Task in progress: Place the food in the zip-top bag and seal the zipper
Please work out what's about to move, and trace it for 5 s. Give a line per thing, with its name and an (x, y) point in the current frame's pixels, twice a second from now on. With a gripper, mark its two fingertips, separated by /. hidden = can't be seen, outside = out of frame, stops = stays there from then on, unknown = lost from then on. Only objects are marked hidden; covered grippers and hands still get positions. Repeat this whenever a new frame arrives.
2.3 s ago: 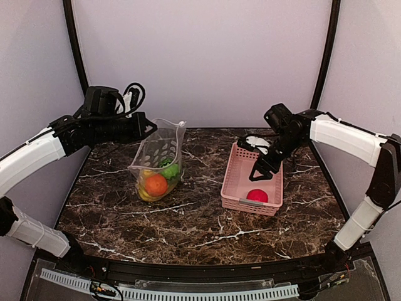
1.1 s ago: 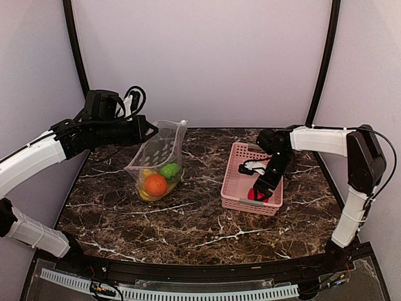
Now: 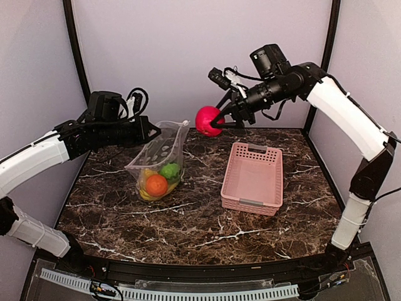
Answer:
red toy apple: (209, 121) (174, 131) (163, 150) (161, 163) (174, 169) (186, 175) stops
clear zip-top bag: (159, 161) (159, 162) (160, 162) (162, 162) (175, 165) (184, 172) (184, 173) (184, 173) (183, 173) (182, 174) (181, 175)
toy orange: (157, 186) (157, 186) (159, 186) (161, 187) (171, 193) (178, 200) stops
green toy watermelon: (170, 172) (170, 172) (170, 172) (172, 173) (188, 181) (202, 192) stops
yellow toy banana: (156, 193) (157, 193) (157, 193) (159, 194) (177, 200) (194, 209) stops
yellow toy pear: (150, 177) (150, 177) (151, 178) (153, 179) (167, 183) (178, 187) stops
robot's left gripper: (160, 132)/(160, 132) (162, 132)/(162, 132) (162, 132)/(162, 132) (162, 132)/(162, 132) (176, 122)/(177, 122) (184, 142)/(184, 142) (185, 140)/(185, 140) (186, 139)/(186, 139) (182, 138)/(186, 138) (190, 110)/(199, 122) (207, 126)/(213, 136)
robot's right gripper: (212, 125)/(214, 114) (173, 133)/(174, 123) (169, 150)/(173, 138) (173, 142)/(177, 126) (219, 122)/(220, 108) (220, 147)/(219, 135) (216, 145)/(215, 138) (214, 144)/(214, 142) stops

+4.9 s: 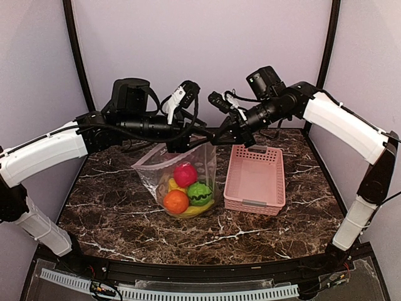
red toy apple: (185, 175) (185, 175) (187, 175) (189, 176) (191, 177) (191, 177) (191, 177) (191, 177) (190, 176) (192, 174) (193, 173)
clear zip-top bag: (180, 175) (181, 175) (182, 176) (184, 176) (184, 177) (184, 177) (184, 177) (184, 177) (186, 177) (190, 174) (193, 172)
toy orange: (176, 201) (175, 201) (176, 202) (177, 203) (177, 204) (178, 204) (178, 204) (178, 204) (179, 203) (185, 200) (190, 199)
green toy watermelon: (199, 194) (199, 194) (200, 195) (201, 197) (201, 198) (202, 198) (202, 198) (202, 198) (202, 196) (206, 192) (209, 189)
robot's left gripper: (206, 127)/(212, 137) (210, 131)/(214, 140) (212, 136)/(214, 142) (208, 134)/(212, 145) (212, 138)/(213, 143) (207, 142)/(209, 149) (208, 144)/(209, 149) (208, 142)/(209, 144) (206, 141)/(206, 142) (187, 145)/(188, 146) (163, 158)/(163, 160)
robot's right gripper: (212, 143)/(212, 143) (212, 143)/(212, 143) (212, 145)/(212, 145) (212, 146)/(212, 146) (212, 149)/(212, 149) (213, 150)/(213, 149) (212, 149)/(212, 149) (213, 149)/(212, 148) (212, 146)/(212, 146) (222, 137)/(222, 136) (231, 132)/(231, 132)

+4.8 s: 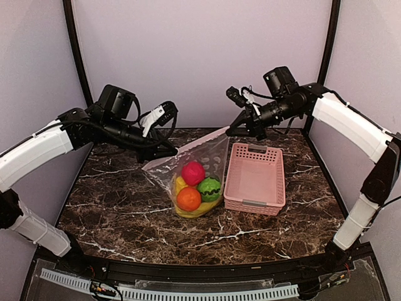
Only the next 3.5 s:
red toy apple: (193, 173) (194, 174) (194, 174) (195, 173) (196, 172) (196, 171) (195, 169) (186, 149)
clear zip-top bag: (192, 172) (194, 172) (194, 172) (196, 171) (197, 171) (197, 170) (196, 166) (187, 149)
toy orange: (189, 199) (192, 199) (192, 199) (193, 198) (194, 197) (194, 196) (191, 192) (179, 170)
green toy watermelon: (209, 189) (211, 189) (211, 189) (212, 188) (213, 187) (213, 186) (211, 184) (200, 166)
yellow toy banana: (197, 209) (199, 209) (199, 209) (199, 208) (200, 208) (200, 207) (199, 205) (190, 185)
yellow toy pear: (184, 186) (185, 186) (185, 186) (186, 185) (187, 185) (187, 184) (186, 182) (179, 162)
robot's left gripper: (175, 151)/(175, 152) (155, 163)/(156, 165) (153, 164)/(154, 166) (152, 163)/(154, 168) (153, 171)/(160, 178) (158, 165)/(164, 170) (164, 169)/(164, 169) (154, 132)/(154, 132)
robot's right gripper: (228, 133)/(228, 133) (231, 132)/(231, 132) (231, 133)/(231, 132) (232, 132)/(232, 132) (233, 131)/(233, 131) (231, 130)/(231, 130) (230, 129)/(230, 129) (218, 109)/(218, 109)

